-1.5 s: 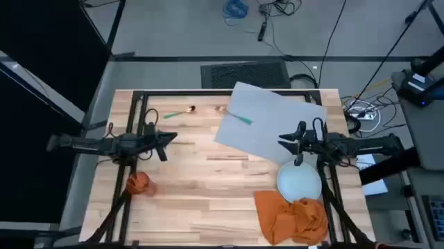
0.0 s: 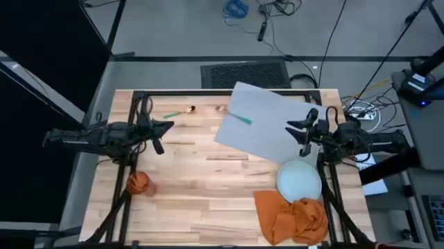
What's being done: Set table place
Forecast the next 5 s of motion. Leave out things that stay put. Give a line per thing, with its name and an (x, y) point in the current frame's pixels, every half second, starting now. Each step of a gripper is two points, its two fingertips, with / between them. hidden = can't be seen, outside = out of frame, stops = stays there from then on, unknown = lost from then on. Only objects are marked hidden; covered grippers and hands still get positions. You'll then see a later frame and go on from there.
left gripper: (174, 124)/(174, 122) (162, 133)/(162, 126) (149, 143)/(149, 130) (171, 151)/(173, 138) (152, 140)/(154, 127) (144, 161)/(151, 151) (137, 178)/(148, 171) (134, 181)/(145, 174) (132, 183)/(142, 178) (131, 187)/(142, 181) (133, 188)/(143, 182)
right gripper: (287, 122)/(285, 128) (276, 129)/(275, 136) (266, 136)/(265, 143) (268, 135)/(267, 142) (268, 139)/(268, 146) stops

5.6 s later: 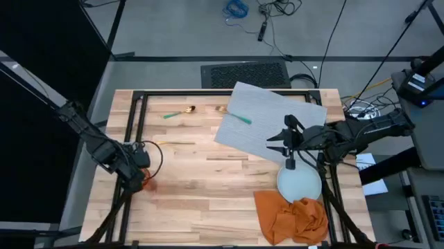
orange translucent cup: (142, 180) (142, 179) (142, 179) (143, 179) (143, 179) (142, 177) (147, 176) (160, 163) (177, 142) (194, 121) (201, 110)
left gripper: (135, 186)/(142, 181) (135, 184)/(141, 180) (136, 184)/(141, 180) (137, 184)/(142, 181) (137, 184)/(141, 181) (137, 182)/(141, 179) (141, 181)/(145, 177) (153, 167)/(157, 165) (170, 144)/(174, 141) (187, 120)/(190, 118) (194, 107)/(197, 105)
right gripper: (266, 140)/(266, 147) (266, 140)/(266, 147) (266, 140)/(266, 147) (265, 142)/(265, 149) (263, 145)/(264, 151) (262, 145)/(263, 151) (262, 145)/(263, 151) (262, 145)/(263, 152) (261, 147)/(262, 153) (260, 149)/(261, 155) (259, 151)/(260, 157)

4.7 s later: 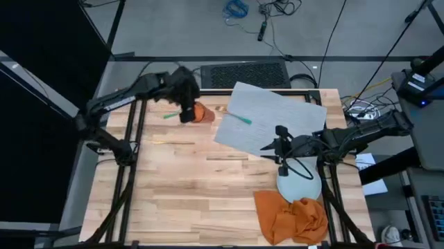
orange translucent cup: (201, 113) (201, 107) (201, 103) (202, 102) (202, 104) stops
left gripper: (194, 110)/(196, 109) (194, 104)/(197, 103) (195, 99)/(199, 98) (196, 98)/(200, 97) (197, 99)/(200, 98) (197, 100)/(200, 99) (197, 101)/(201, 100) (197, 100)/(205, 99) (197, 97)/(206, 96) (204, 105)/(214, 104) (215, 122)/(226, 121)
right gripper: (259, 149)/(260, 156) (259, 152)/(259, 158) (259, 154)/(259, 160) (259, 154)/(259, 160) (258, 153)/(259, 160) (258, 153)/(259, 159) (258, 153)/(259, 159) (258, 153)/(259, 159) (258, 153)/(259, 159) (258, 156)/(259, 162) (259, 161)/(260, 167)

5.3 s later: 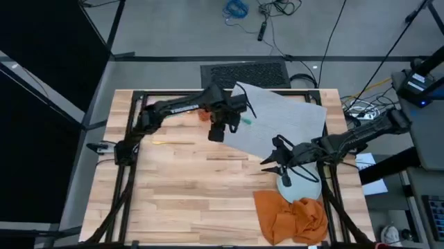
gray placemat: (272, 126) (272, 126) (272, 126) (272, 126) (272, 127) (271, 128) (272, 129) (267, 130) (262, 132) (260, 130) (260, 128)
gold fork with green handle: (234, 115) hidden hidden (234, 115) (233, 116) (232, 117) (232, 118) (228, 118) (223, 122) (221, 122) (221, 119)
left gripper: (222, 132)/(233, 131) (231, 143)/(242, 144) (235, 145)/(245, 146) (239, 148)/(248, 149) (243, 150)/(248, 151) (246, 154)/(249, 154) (248, 156)/(251, 156) (245, 159)/(248, 159) (243, 164)/(246, 164) (242, 160)/(245, 160) (243, 156)/(246, 156)
right gripper: (259, 164)/(261, 170) (265, 169)/(267, 175) (281, 158)/(283, 165) (297, 152)/(300, 160) (299, 154)/(302, 162) (298, 154)/(301, 163) (298, 154)/(301, 163) (295, 156)/(299, 164) (291, 159)/(294, 167) (289, 161)/(292, 169) (287, 162)/(290, 169)

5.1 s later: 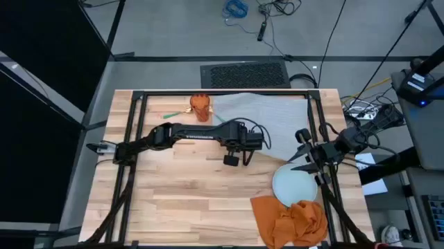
orange translucent cup: (201, 107) (201, 107) (201, 107) (201, 107) (201, 107) (199, 106) (189, 100) stops
gray placemat: (260, 127) (259, 122) (258, 123) (253, 132) (244, 142) (232, 140) (212, 141) (230, 165) (224, 165) (221, 167) (220, 169)
gold fork with green handle: (221, 119) (221, 116) hidden hidden (221, 98) stops
left gripper: (243, 155)/(246, 155) (241, 140)/(244, 140) (237, 135)/(240, 135) (234, 141)/(236, 141) (227, 152)/(229, 152) (208, 148)/(211, 148) (189, 154)/(192, 154) (198, 173)/(201, 172) (193, 183)/(196, 182) (190, 193)/(193, 192) (187, 199)/(191, 198)
right gripper: (287, 162)/(290, 169) (284, 162)/(287, 170) (283, 160)/(287, 168) (284, 159)/(287, 167) (284, 158)/(287, 166) (284, 158)/(287, 166) (284, 156)/(287, 163) (282, 150)/(284, 158) stops

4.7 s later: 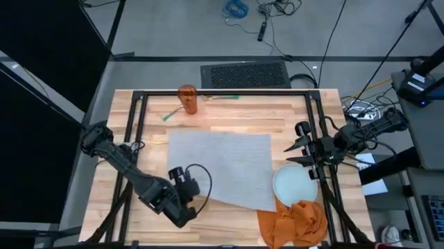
orange cloth napkin: (289, 222) (289, 222) (289, 222) (289, 222) (289, 222) (289, 222) (289, 222) (289, 222) (289, 222) (284, 212) (274, 194)
left gripper: (189, 196)/(191, 196) (187, 201)/(191, 199) (183, 207)/(193, 201) (184, 205)/(196, 197) (189, 193)/(201, 185) (190, 192)/(202, 184) (189, 194)/(201, 185) (190, 199)/(202, 190) (189, 204)/(201, 196) stops
right gripper: (284, 151)/(286, 159) (283, 152)/(285, 160) (282, 153)/(284, 160) (280, 176)/(284, 183) (291, 184)/(299, 191) (296, 195)/(305, 200) (296, 205)/(305, 210) (297, 206)/(306, 210) (303, 210)/(307, 212) (296, 196)/(298, 198) (281, 171)/(282, 173)

